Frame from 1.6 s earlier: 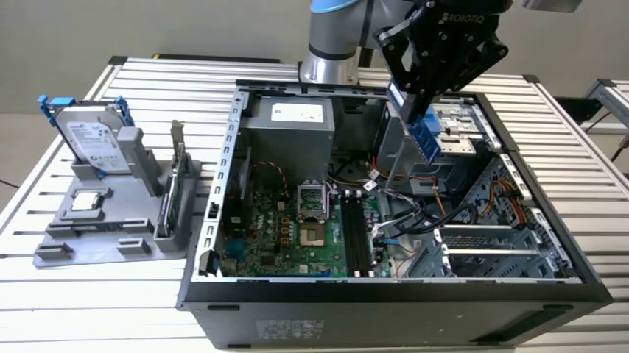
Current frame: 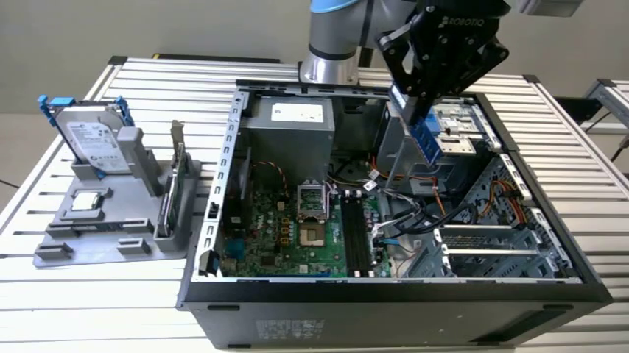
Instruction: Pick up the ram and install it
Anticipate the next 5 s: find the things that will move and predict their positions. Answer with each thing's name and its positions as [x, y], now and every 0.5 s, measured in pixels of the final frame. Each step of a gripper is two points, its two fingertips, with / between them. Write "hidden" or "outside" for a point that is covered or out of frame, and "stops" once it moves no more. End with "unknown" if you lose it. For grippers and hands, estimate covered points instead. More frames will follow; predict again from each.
blue RAM stick: [415, 124] [415, 124] [415, 125] [415, 125] [415, 125] [414, 126] [413, 128] [412, 131] [412, 133] [411, 136] [410, 138]
gripper: [411, 121]/[411, 121] [412, 121]/[412, 121] [412, 122]/[412, 122] [412, 122]/[412, 122] [412, 122]/[412, 122] [411, 123]/[411, 123] [410, 126]/[410, 126] [410, 128]/[410, 128] [409, 130]/[409, 130] stops

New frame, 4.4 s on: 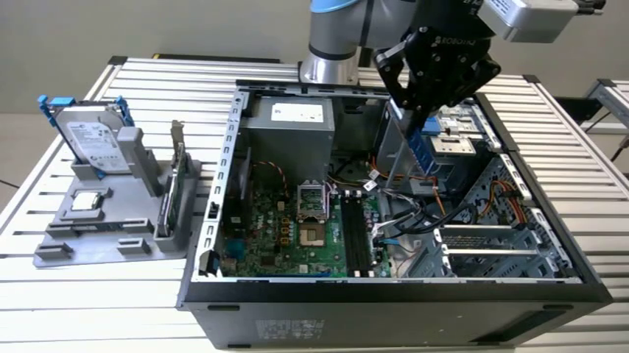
blue RAM stick: [411, 135] [410, 138] [409, 140] [408, 143] [407, 145] [406, 147] [406, 148] stops
gripper: [408, 132]/[408, 132] [407, 134]/[407, 134] [406, 136]/[406, 136] [405, 138]/[405, 138] [404, 141]/[404, 141] [404, 143]/[404, 143] [403, 144]/[403, 144] stops

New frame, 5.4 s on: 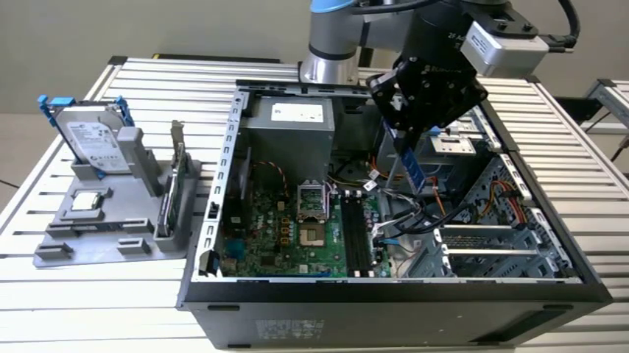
blue RAM stick: [404, 153] [404, 155] [403, 157] [403, 158] [403, 160] [403, 162] [403, 163] [403, 165] stops
gripper: [402, 150]/[402, 150] [402, 152]/[402, 152] [401, 153]/[401, 153] [401, 155]/[401, 155] [401, 157]/[401, 157] [401, 159]/[401, 159] [401, 161]/[401, 161] [401, 163]/[401, 163] stops

